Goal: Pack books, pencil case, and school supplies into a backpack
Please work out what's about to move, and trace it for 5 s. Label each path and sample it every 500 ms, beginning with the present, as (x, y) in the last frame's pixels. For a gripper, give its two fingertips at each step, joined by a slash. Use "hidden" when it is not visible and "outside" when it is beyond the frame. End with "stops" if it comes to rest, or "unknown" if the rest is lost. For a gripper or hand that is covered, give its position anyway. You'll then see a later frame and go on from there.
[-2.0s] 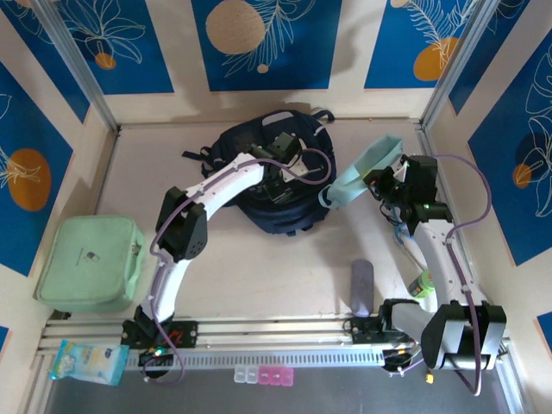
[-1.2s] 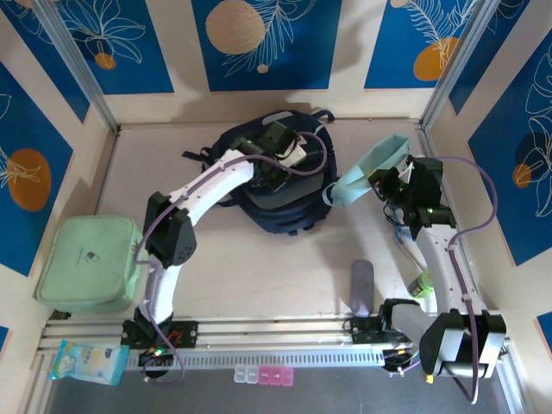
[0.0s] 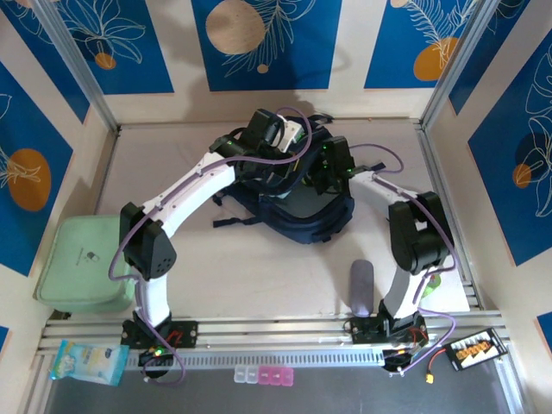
left gripper: (295, 164)/(292, 168) (296, 160)/(293, 165) (295, 158)/(293, 162) (295, 157)/(293, 161) (295, 157)/(292, 163) (293, 164)/(285, 177) (252, 175)/(243, 190) (240, 179)/(236, 198) (237, 172)/(233, 190) (248, 183)/(243, 198) (251, 180)/(249, 189)
right gripper: (298, 176)/(303, 184) (294, 174)/(298, 182) (292, 176)/(297, 184) (289, 173)/(295, 184) (302, 170)/(308, 188) (334, 164)/(341, 187) (341, 178)/(350, 193) (326, 181)/(339, 197) (323, 183)/(336, 198) (321, 185)/(335, 200) (298, 191)/(310, 205)

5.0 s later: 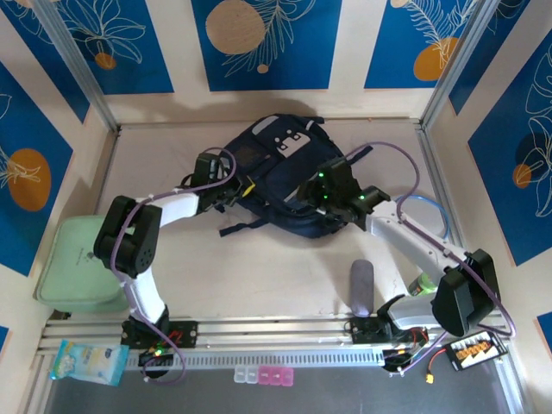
navy blue backpack: (289, 176) (293, 176) (283, 172) (283, 172) (283, 172) (281, 171) (278, 171) (269, 169) (258, 168) (246, 166) (244, 166)
left gripper: (251, 180)/(249, 189) (257, 179)/(256, 187) (262, 187)/(261, 193) (263, 187)/(262, 193) (263, 187)/(262, 193) (259, 188)/(258, 194) (253, 189)/(252, 195) (245, 188)/(244, 197) (236, 188)/(234, 200) (227, 187)/(225, 202) (226, 188)/(225, 201)
right gripper: (298, 191)/(310, 205) (286, 210)/(297, 218) (299, 201)/(306, 211) (285, 207)/(293, 215) (279, 207)/(287, 214) (286, 209)/(293, 215) (296, 211)/(301, 217) (284, 208)/(289, 214) (266, 205)/(271, 211) (248, 201)/(254, 207) (259, 195)/(264, 201)

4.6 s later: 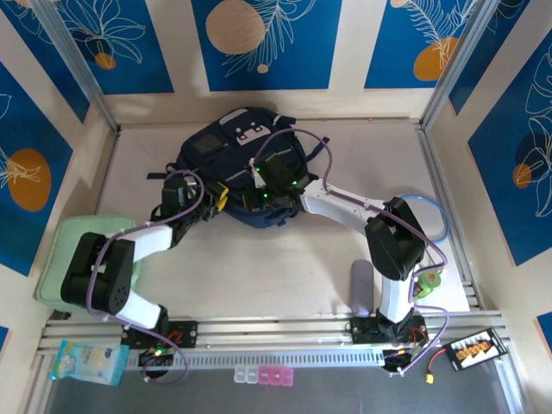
navy blue backpack: (244, 166) (244, 166) (244, 166) (248, 170) (254, 179) (252, 179) (251, 178) (251, 178) (251, 178) (249, 179) (245, 181)
left gripper: (225, 187)/(223, 203) (227, 188)/(225, 200) (228, 190)/(227, 198) (220, 187)/(218, 196) (206, 182)/(202, 193) (209, 189)/(205, 206) (215, 195)/(211, 210) (218, 199)/(216, 207) (218, 199)/(216, 206) (215, 200)/(212, 206) (210, 200)/(207, 207)
right gripper: (244, 200)/(250, 206) (263, 194)/(268, 200) (282, 188)/(285, 194) (273, 195)/(277, 200) (251, 208)/(256, 212) (238, 209)/(244, 214) (234, 209)/(241, 213) (239, 211)/(244, 215) (261, 212)/(265, 217) (283, 199)/(286, 203) (284, 183)/(288, 188)

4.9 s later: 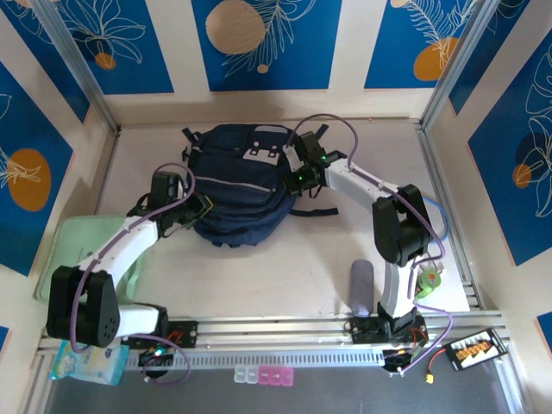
left gripper: (210, 202)/(208, 208) (209, 193)/(203, 201) (208, 184)/(199, 195) (215, 175)/(203, 189) (228, 167)/(213, 183) (239, 162)/(221, 179) (244, 161)/(226, 176) (248, 160)/(229, 174) (251, 159)/(232, 172) stops
right gripper: (285, 184)/(289, 188) (276, 179)/(284, 186) (267, 175)/(278, 183) (260, 177)/(274, 186) (255, 183)/(270, 192) (255, 195)/(270, 202) (258, 203)/(274, 209) (262, 206)/(277, 212) (266, 209)/(280, 215) stops

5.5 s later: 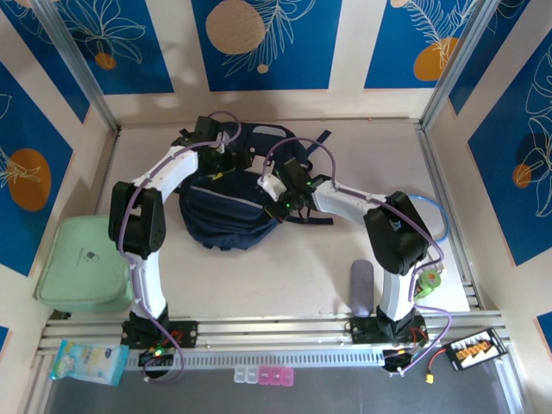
left gripper: (250, 159)/(234, 170) (254, 154)/(235, 168) (270, 157)/(252, 171) (267, 156)/(251, 171) (270, 155)/(252, 171) (271, 156)/(252, 172) (269, 155)/(252, 171) (267, 154)/(250, 169) (265, 151)/(247, 167) (262, 148)/(244, 164) (250, 164)/(231, 178)
right gripper: (267, 212)/(279, 220) (273, 204)/(285, 216) (273, 204)/(285, 216) (264, 224)/(278, 232) (256, 227)/(271, 231) (262, 223)/(272, 229) (266, 223)/(274, 229) (266, 221)/(273, 228) (265, 220)/(271, 225) (263, 218)/(269, 223) (261, 204)/(271, 212)

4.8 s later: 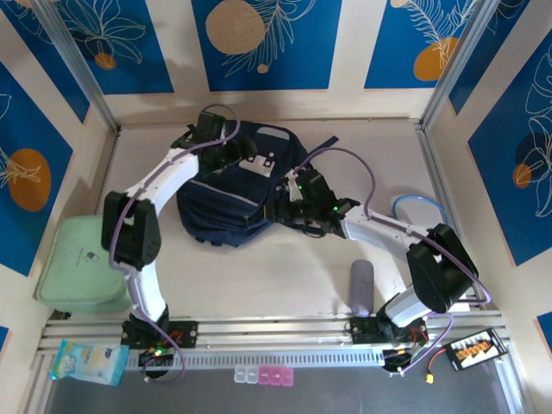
navy blue backpack: (241, 180) (241, 180) (241, 180) (241, 180) (241, 180) (241, 180) (248, 180) (255, 181) (270, 183) stops
left gripper: (254, 148)/(235, 164) (244, 190)/(226, 200) (259, 216)/(247, 223) (258, 218)/(248, 224) (257, 220)/(249, 225) (257, 220)/(252, 224) (248, 217)/(244, 221) (243, 210)/(241, 215) (282, 212)/(279, 215) (291, 213)/(287, 216) (289, 214)/(286, 217)
right gripper: (265, 211)/(272, 216) (256, 193)/(269, 204) (261, 190)/(269, 204) (263, 189)/(270, 202) (264, 189)/(271, 200) (265, 189)/(271, 199) (271, 187)/(275, 195) (292, 179)/(296, 187) (311, 190)/(322, 207) (308, 188)/(319, 206) (306, 191)/(313, 202)

